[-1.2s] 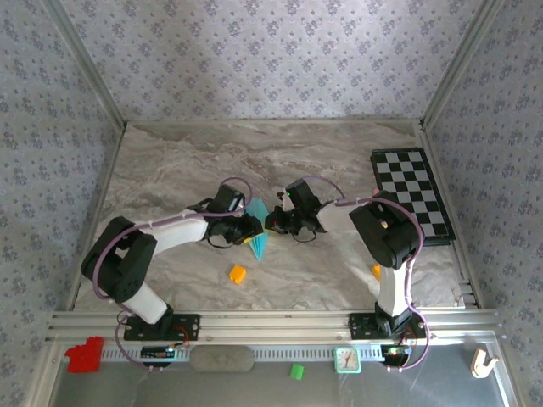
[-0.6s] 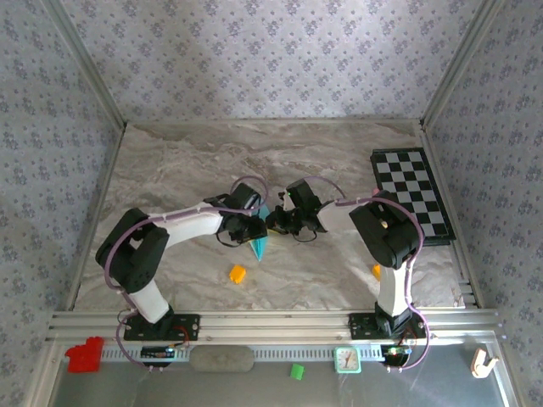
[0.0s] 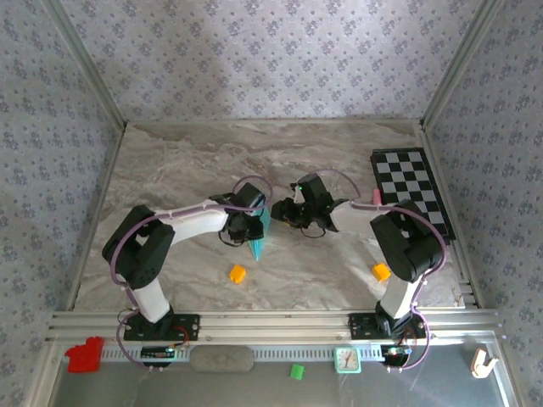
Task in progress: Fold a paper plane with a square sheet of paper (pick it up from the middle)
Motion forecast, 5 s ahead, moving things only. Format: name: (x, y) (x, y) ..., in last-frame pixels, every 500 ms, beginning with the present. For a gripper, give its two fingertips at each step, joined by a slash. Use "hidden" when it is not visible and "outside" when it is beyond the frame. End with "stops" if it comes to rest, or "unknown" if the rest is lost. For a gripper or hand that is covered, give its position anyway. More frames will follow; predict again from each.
teal paper plane: (258, 226) (258, 220) (260, 202) (261, 184) (262, 176) (265, 171) (264, 168) stops
robot's left gripper: (253, 237)/(259, 236) (255, 229)/(256, 229) (256, 188)/(257, 188) (256, 188)/(259, 188) (253, 189)/(259, 189) (255, 182)/(262, 182) (256, 176)/(265, 176) (239, 147)/(261, 146) (162, 176)/(194, 167) (137, 212)/(167, 202) (148, 201)/(177, 197)
robot's right gripper: (271, 215)/(278, 218) (291, 203)/(308, 209) (307, 200)/(327, 206) (311, 199)/(330, 206) (313, 199)/(332, 207) (312, 200)/(331, 208) (314, 201)/(332, 209) (323, 185)/(349, 194) (348, 178)/(381, 180) (365, 202)/(396, 206) (359, 196)/(389, 196)

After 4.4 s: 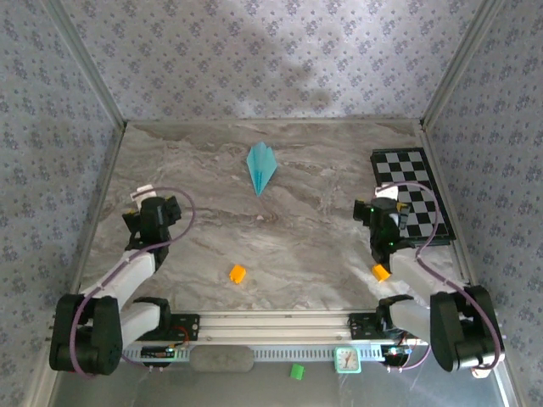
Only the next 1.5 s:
robot's left gripper: (135, 211)/(165, 200) (148, 201)/(177, 196) (150, 196)/(179, 192) (153, 195)/(182, 192)
robot's right gripper: (365, 201)/(396, 205) (360, 195)/(390, 195) stops

